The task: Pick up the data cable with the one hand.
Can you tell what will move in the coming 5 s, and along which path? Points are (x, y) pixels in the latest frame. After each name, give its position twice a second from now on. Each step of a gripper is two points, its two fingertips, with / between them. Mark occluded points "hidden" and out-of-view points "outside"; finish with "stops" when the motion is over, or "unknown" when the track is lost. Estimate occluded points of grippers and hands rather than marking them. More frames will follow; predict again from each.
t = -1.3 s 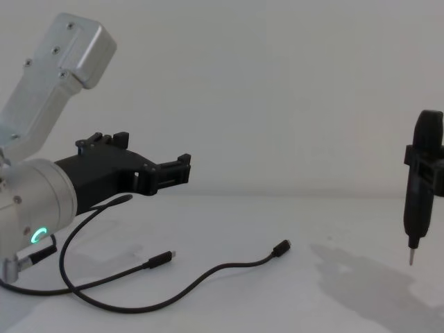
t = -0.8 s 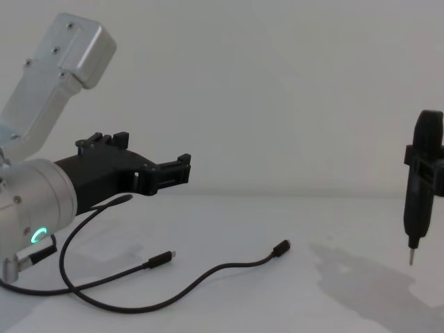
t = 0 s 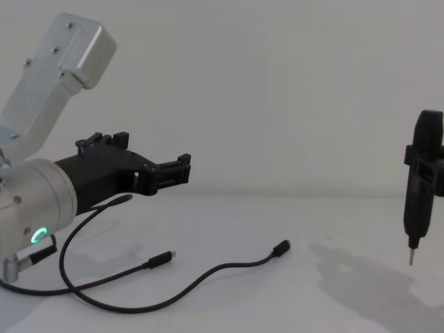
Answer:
black tester pen: (422, 180) (422, 180) (422, 180) (421, 180) (397, 169) (373, 158) (354, 153) (340, 152) (325, 150) (316, 151) (313, 152)
left gripper: (185, 168)/(123, 141) (185, 168)/(123, 141) (185, 168)/(123, 141) (188, 168)/(126, 141) (214, 187)/(158, 158) (239, 205)/(190, 176) (252, 224)/(206, 192) (256, 242)/(210, 209) (259, 259)/(214, 225) (252, 273)/(206, 239) (251, 280)/(205, 247)
right gripper: (410, 155)/(438, 154) (410, 155)/(438, 154) (410, 155)/(438, 154) (409, 155)/(438, 153) (386, 145)/(414, 144) (362, 135)/(390, 135) (344, 130)/(372, 131) (331, 129)/(357, 130) (317, 127)/(343, 129) (307, 129)/(333, 130) (304, 130)/(330, 131)

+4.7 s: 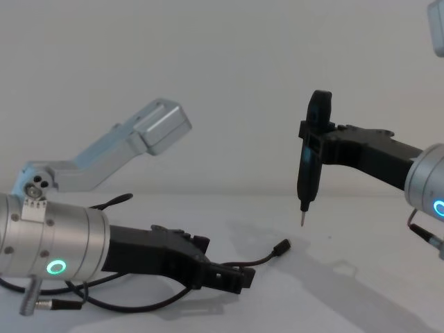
black tester pen: (313, 152) (314, 153) (312, 154) (300, 154) (295, 158) (299, 168) (299, 173) (296, 175) (292, 174) (290, 172) (289, 170)
left gripper: (248, 278)/(203, 245) (253, 281)/(206, 249) (253, 279)/(214, 253) (243, 273)/(223, 258) (234, 268)/(229, 262) stops
right gripper: (304, 130)/(330, 130) (305, 130)/(330, 131) (302, 132)/(328, 133) (291, 132)/(316, 132) (286, 137)/(311, 137) (290, 147)/(314, 147) (290, 152)/(313, 153) (286, 155)/(309, 155) (283, 153)/(305, 153) (281, 151)/(303, 152) (280, 150)/(303, 151)

